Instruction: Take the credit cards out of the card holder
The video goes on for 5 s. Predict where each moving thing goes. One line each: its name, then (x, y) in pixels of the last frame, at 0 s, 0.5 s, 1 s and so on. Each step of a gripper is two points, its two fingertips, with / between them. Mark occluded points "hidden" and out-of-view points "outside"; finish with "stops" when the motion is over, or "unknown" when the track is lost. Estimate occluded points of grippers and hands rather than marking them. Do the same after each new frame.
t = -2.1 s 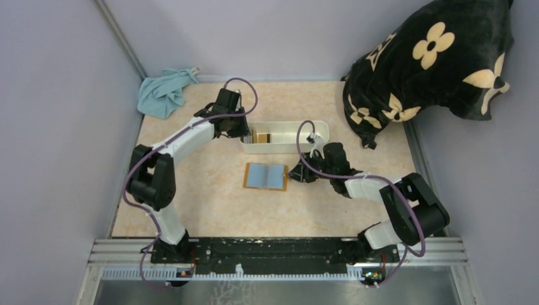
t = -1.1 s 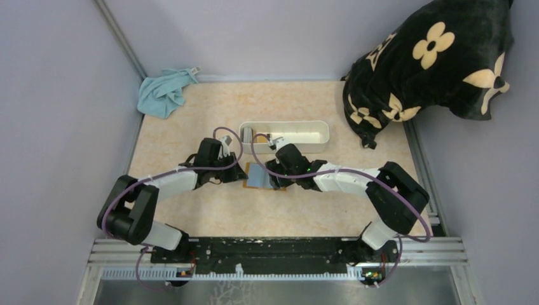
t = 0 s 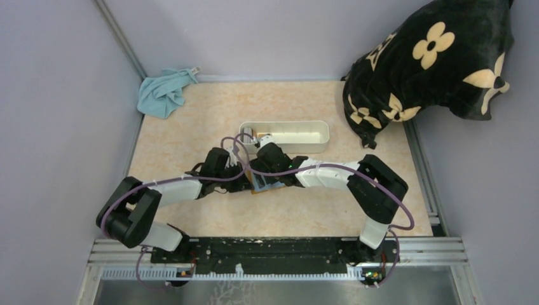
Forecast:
orange card holder with blue sleeves: (269, 177) (268, 179) (268, 179) (268, 180) (265, 182) (264, 187) (260, 192) stops
robot's left gripper: (251, 187)/(253, 187) (234, 181)/(244, 178) (221, 180)/(233, 173) (220, 180)/(232, 173) (222, 181)/(233, 174) (231, 176)/(234, 175) (252, 181)/(252, 181) (256, 186)/(256, 186) stops
robot's right gripper: (258, 179)/(274, 172) (253, 181)/(269, 172) (247, 179)/(266, 170) (253, 177)/(265, 172) (256, 177)/(262, 175) (261, 178)/(262, 178) (255, 182)/(256, 182) stops

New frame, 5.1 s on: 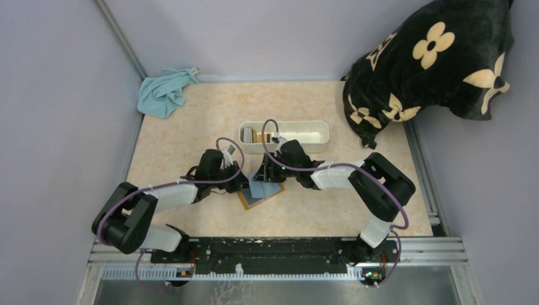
orange card holder with blue sleeves: (260, 191) (259, 191) (260, 191) (261, 190) (265, 188) (270, 185) (272, 186) (275, 186) (277, 186) stops
black credit card: (252, 195) (250, 195) (251, 194) (252, 193) (256, 190) (261, 187) (263, 186) (265, 186) (266, 185) (268, 185) (271, 184)
robot's left gripper: (255, 186)/(255, 186) (263, 181)/(263, 181) (262, 180)/(262, 180) (258, 183)/(258, 183) (258, 184)/(258, 184) (258, 186)/(258, 186) (259, 186)/(259, 186) (257, 186)/(257, 186) (257, 186)/(257, 186) (259, 185)/(259, 185) (266, 185)/(266, 185)
robot's right gripper: (254, 178)/(261, 178) (266, 169)/(267, 169) (270, 173)/(280, 171) (272, 176)/(282, 173) (285, 174)/(285, 174) (298, 180)/(298, 180) (293, 173)/(299, 172) (273, 178)/(273, 178) (271, 184)/(275, 183) stops

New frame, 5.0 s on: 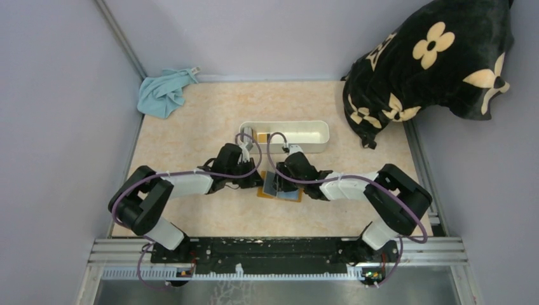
orange card holder with blue sleeves: (280, 186) (281, 186) (282, 186) (283, 185) (285, 185) (287, 185) (292, 186) (298, 186) stops
black credit card: (271, 184) (276, 182) (279, 182) (280, 181) (280, 181) (282, 181) (286, 183) (290, 185) (291, 184) (292, 184) (295, 183)
robot's left gripper: (266, 185)/(266, 185) (273, 183)/(273, 183) (275, 184)/(275, 184) (274, 184)/(274, 184) (273, 179)/(273, 179) (274, 180)/(274, 180) (278, 180)/(278, 180) (279, 181)/(279, 181) (281, 184)/(281, 184) (286, 181)/(286, 181) (291, 180)/(291, 180)
robot's right gripper: (272, 184)/(278, 184) (272, 178)/(285, 177) (275, 180)/(288, 179) (278, 179)/(290, 178) (280, 179)/(292, 179) (281, 179)/(293, 179) (287, 181)/(291, 181) (289, 182)/(297, 182) (300, 182)/(300, 182) (300, 184)/(300, 184) (293, 178)/(304, 179)

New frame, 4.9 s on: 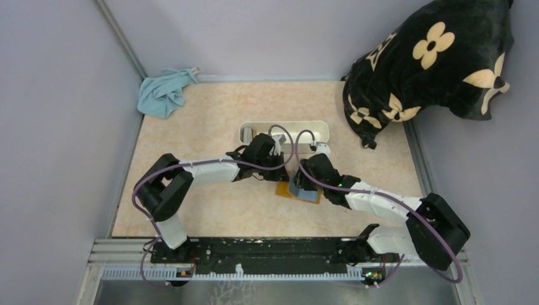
black credit card: (295, 183) (295, 183) (297, 183) (298, 183) (298, 184) (299, 183) (301, 183) (301, 183) (303, 183) stops
robot's right gripper: (295, 179)/(302, 179) (290, 179)/(304, 179) (293, 178)/(303, 179) (298, 177)/(305, 178) (294, 175)/(308, 176) (294, 178)/(307, 179) (299, 175)/(312, 176) (299, 175)/(312, 177) (296, 176)/(310, 178) (300, 180)/(313, 182) (302, 181)/(313, 182)

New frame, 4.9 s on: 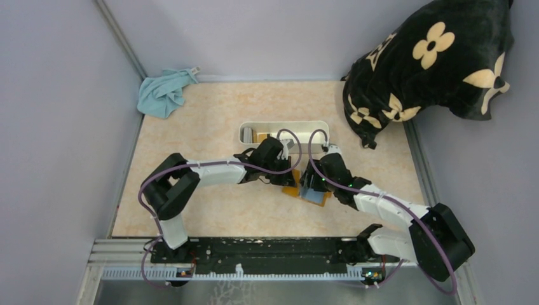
robot's left gripper: (296, 185)/(296, 185) (293, 188)/(293, 188) (301, 191)/(301, 191) (299, 190)/(300, 191) (298, 190)/(300, 191) (299, 191)/(300, 192) (299, 191)/(300, 192) (300, 192)/(301, 192) (295, 186)/(297, 187) (310, 179)/(312, 179) (301, 182)/(302, 183)
robot's right gripper: (301, 180)/(313, 182) (303, 183)/(315, 185) (303, 182)/(314, 184) (303, 182)/(314, 184) (303, 182)/(314, 183) (314, 183)/(321, 184) (320, 182)/(320, 182) (323, 179)/(323, 179) stops

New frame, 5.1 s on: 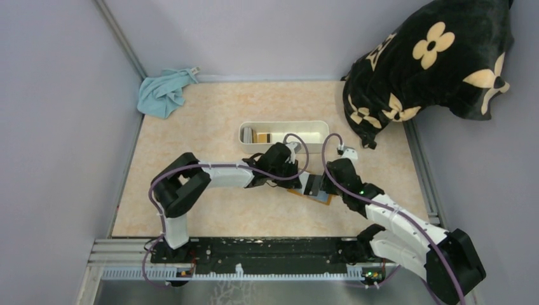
black credit card: (312, 185) (312, 185) (311, 184) (310, 183) (308, 181) (300, 172) (292, 164) stops
robot's left gripper: (300, 185)/(301, 186) (301, 187)/(302, 187) (296, 188)/(301, 189) (301, 188)/(305, 188) (305, 187)/(305, 187) (292, 178)/(292, 178) (281, 167)/(281, 167) (282, 166)/(282, 166) (283, 170)/(283, 170) (283, 166)/(283, 166) (285, 166)/(285, 166)
robot's right gripper: (321, 181)/(327, 182) (323, 182)/(323, 182) (321, 187)/(321, 187) (319, 187)/(319, 187) (319, 187)/(319, 187) (321, 187)/(321, 187) (310, 176)/(315, 176) (299, 166)/(303, 166) (300, 163)/(304, 162) (299, 162)/(303, 161) (297, 161)/(301, 160)

